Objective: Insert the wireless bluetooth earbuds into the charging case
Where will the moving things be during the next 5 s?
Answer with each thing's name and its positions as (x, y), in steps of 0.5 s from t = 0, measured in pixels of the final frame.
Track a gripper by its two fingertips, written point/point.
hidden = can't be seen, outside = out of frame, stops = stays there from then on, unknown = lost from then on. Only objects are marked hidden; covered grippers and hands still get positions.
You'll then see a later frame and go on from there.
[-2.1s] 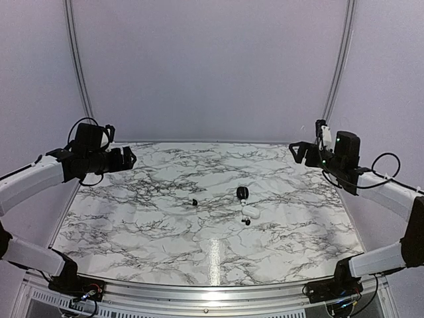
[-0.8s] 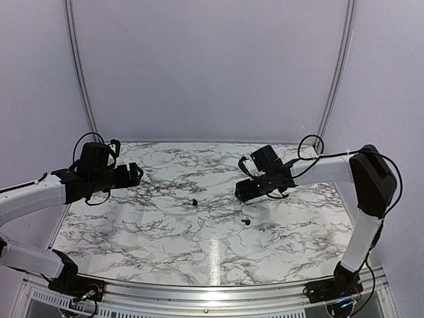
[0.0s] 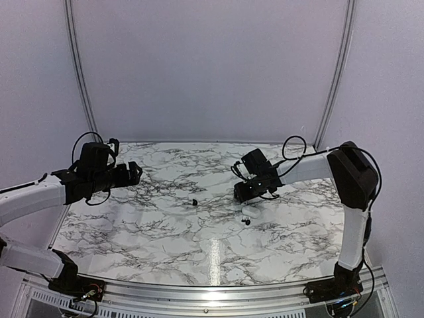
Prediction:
black charging case: (240, 192) (234, 191) (209, 177) (187, 184) hidden hidden hidden hidden hidden hidden hidden
robot's left gripper: (117, 175)/(140, 171) (108, 168)/(131, 162) (124, 170)/(144, 169) (150, 179)/(159, 180) (170, 193)/(177, 198) (180, 186)/(184, 190) (181, 184)/(185, 186) (183, 187)/(187, 189) (183, 188)/(187, 190) (183, 186)/(186, 187) (182, 184)/(185, 185)
robot's right gripper: (236, 197)/(246, 193) (231, 196)/(240, 191) (209, 185)/(216, 174) (189, 195)/(194, 178) (187, 196)/(191, 180) (186, 198)/(190, 181) (186, 197)/(190, 180) (186, 196)/(190, 179) (185, 193)/(190, 176) stops

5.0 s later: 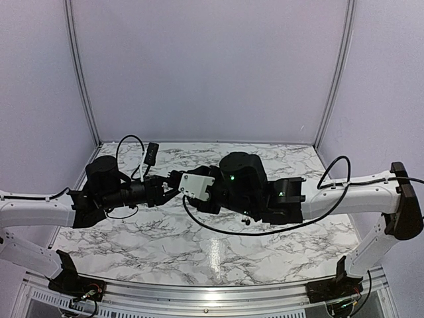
black charging case: hidden hidden hidden hidden (170, 181) (164, 184) (162, 186) (163, 185) (162, 185) (158, 183) (154, 181)
robot's left gripper: (182, 184)/(185, 185) (181, 183)/(185, 184) (182, 182)/(185, 183) (178, 184)/(180, 185) (168, 183)/(170, 186) (162, 185)/(163, 191) (161, 187)/(162, 194) (162, 188)/(162, 194) (162, 191)/(162, 197) (157, 188)/(159, 194) (151, 185)/(154, 189)
robot's right gripper: (184, 191)/(189, 174) (184, 190)/(189, 173) (184, 189)/(189, 172) (181, 193)/(189, 169) (187, 179)/(200, 146) (174, 191)/(183, 160) (165, 187)/(175, 160) (172, 170)/(185, 147) (179, 165)/(190, 143) (201, 162)/(210, 152) (211, 194)/(219, 189)

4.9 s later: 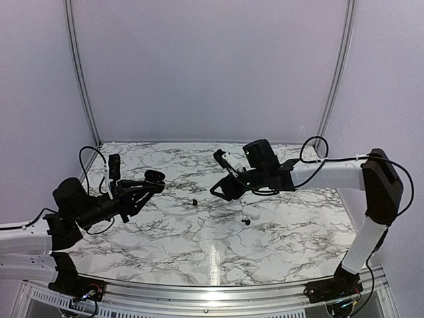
black charging case: (154, 181) (152, 182) (150, 182) (149, 182) (149, 182) (152, 185) (152, 196) (156, 207) (161, 217) (164, 222) (166, 222)
black earbud: (195, 202) (195, 202) (195, 202) (195, 202) (196, 202) (200, 202) (209, 181) (203, 190) (190, 220) (184, 231) (180, 234)
robot's left gripper: (152, 184)/(155, 189) (148, 184)/(151, 188) (148, 184)/(151, 188) (147, 185)/(150, 189) (147, 185)/(150, 189) (148, 187)/(151, 191) (151, 200)/(153, 207) (153, 209)/(155, 218) (158, 218)/(159, 227) (161, 222)/(162, 232) (162, 222)/(163, 232)
robot's right gripper: (211, 192)/(220, 186) (201, 205)/(208, 200) (193, 209)/(200, 204) (193, 206)/(199, 201) (196, 205)/(200, 201) (198, 205)/(201, 202) (210, 188)/(212, 185) (207, 198)/(208, 194) (198, 227)/(197, 221) (191, 238)/(191, 233) (185, 238)/(186, 235)

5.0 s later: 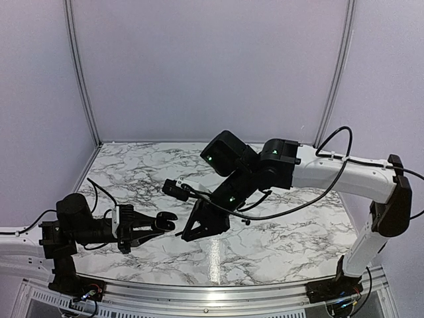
black charging case: (166, 222) (167, 222) (167, 222) (168, 223) (168, 223) (168, 223) (168, 224) (168, 225) (161, 214) stops
black earbud: (180, 234) (180, 227) (178, 224) (177, 223) (177, 224) (176, 225) (174, 226) (173, 227) (164, 218) hidden hidden
robot's left gripper: (162, 222)/(163, 232) (162, 221)/(164, 231) (163, 222)/(165, 232) (163, 222)/(165, 232) (163, 224)/(165, 233) (163, 224)/(165, 233) (163, 224)/(165, 234) (163, 225)/(165, 235) (158, 215)/(161, 225) (155, 212)/(158, 222) (155, 213)/(157, 224)
robot's right gripper: (185, 238)/(186, 234) (184, 229)/(186, 226) (181, 228)/(183, 225) (181, 226)/(183, 223) (181, 229)/(182, 226) (179, 230)/(181, 227) (179, 231)/(181, 228) (177, 232)/(179, 229) (167, 224)/(172, 219) (161, 223)/(171, 215) (179, 217)/(185, 197)

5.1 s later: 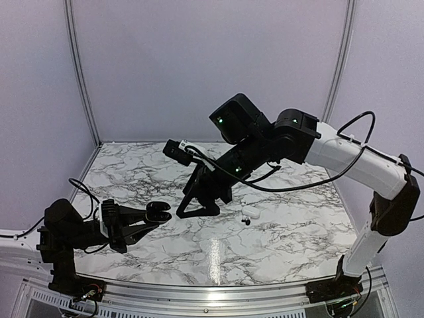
black charging case: (158, 213) (161, 215) (160, 211) (159, 208) (158, 206) (157, 204) (157, 204) (159, 205) (162, 207) stops
robot's right gripper: (179, 216)/(185, 195) (173, 219)/(179, 195) (171, 217)/(180, 194) (218, 211)/(227, 196) (249, 226)/(258, 221) (247, 225)/(254, 221) (247, 224)/(252, 221) (248, 222)/(251, 221) (255, 220)/(257, 219) (255, 224)/(260, 221) (251, 226)/(256, 223)

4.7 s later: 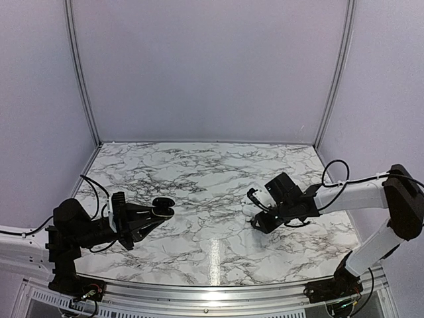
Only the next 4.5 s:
black charging case: (163, 208) (163, 208) (162, 207) (163, 207) (165, 207) (161, 209) (168, 225) (171, 226) (169, 230) (166, 235)
black earbud: (252, 223) (251, 223) (252, 223) (253, 223) (245, 210) (232, 179) (203, 182) hidden hidden hidden
robot's left gripper: (160, 209)/(163, 218) (160, 209)/(163, 218) (159, 208)/(162, 217) (160, 209)/(163, 218) (162, 209)/(164, 218) (158, 210)/(160, 219) (165, 226)/(165, 235) (172, 229)/(171, 238) (167, 228)/(166, 238) (167, 232)/(167, 243)
robot's right gripper: (254, 226)/(259, 223) (251, 226)/(255, 223) (251, 223)/(254, 221) (254, 225)/(257, 223) (246, 213)/(249, 210) (234, 184)/(237, 180) (208, 186)/(210, 180) (184, 227)/(185, 219) (193, 227)/(193, 219) (194, 228)/(194, 220)

